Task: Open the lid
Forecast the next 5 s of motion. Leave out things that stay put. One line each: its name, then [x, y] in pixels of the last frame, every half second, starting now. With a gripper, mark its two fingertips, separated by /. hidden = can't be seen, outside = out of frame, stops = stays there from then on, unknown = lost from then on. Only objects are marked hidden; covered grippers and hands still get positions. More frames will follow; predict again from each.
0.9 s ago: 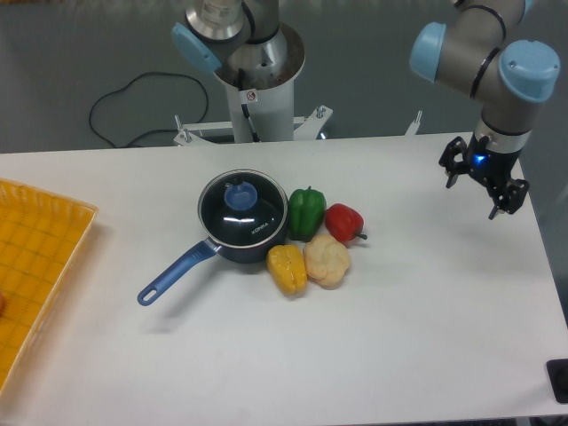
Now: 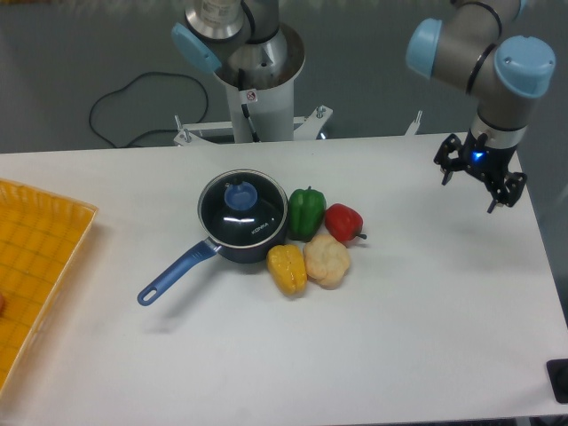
gripper: [490, 209]/[448, 183] [479, 192]/[433, 174] [458, 179]/[411, 163] [406, 171]/[362, 152] [342, 172]/[296, 159] [300, 172]/[253, 164] [277, 174]/[230, 167] [267, 181]/[221, 172] [263, 189]/[218, 180] [267, 193]/[222, 185] [268, 195]/[224, 187]

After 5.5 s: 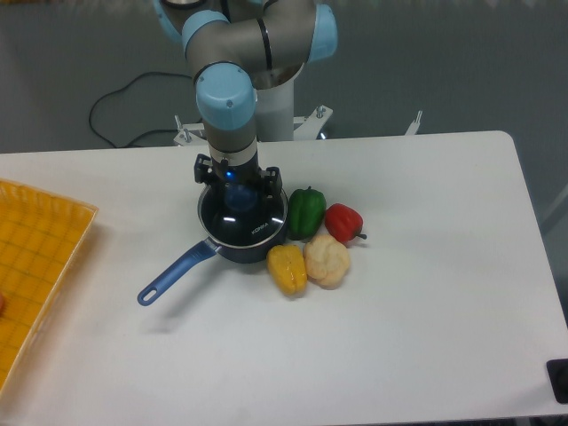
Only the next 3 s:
gripper: [264, 199]/[219, 191] [263, 201]/[219, 192] [259, 203]/[219, 194] [254, 204]/[222, 196] [252, 204]/[223, 196] [254, 205]/[226, 198] [265, 206]/[237, 199]

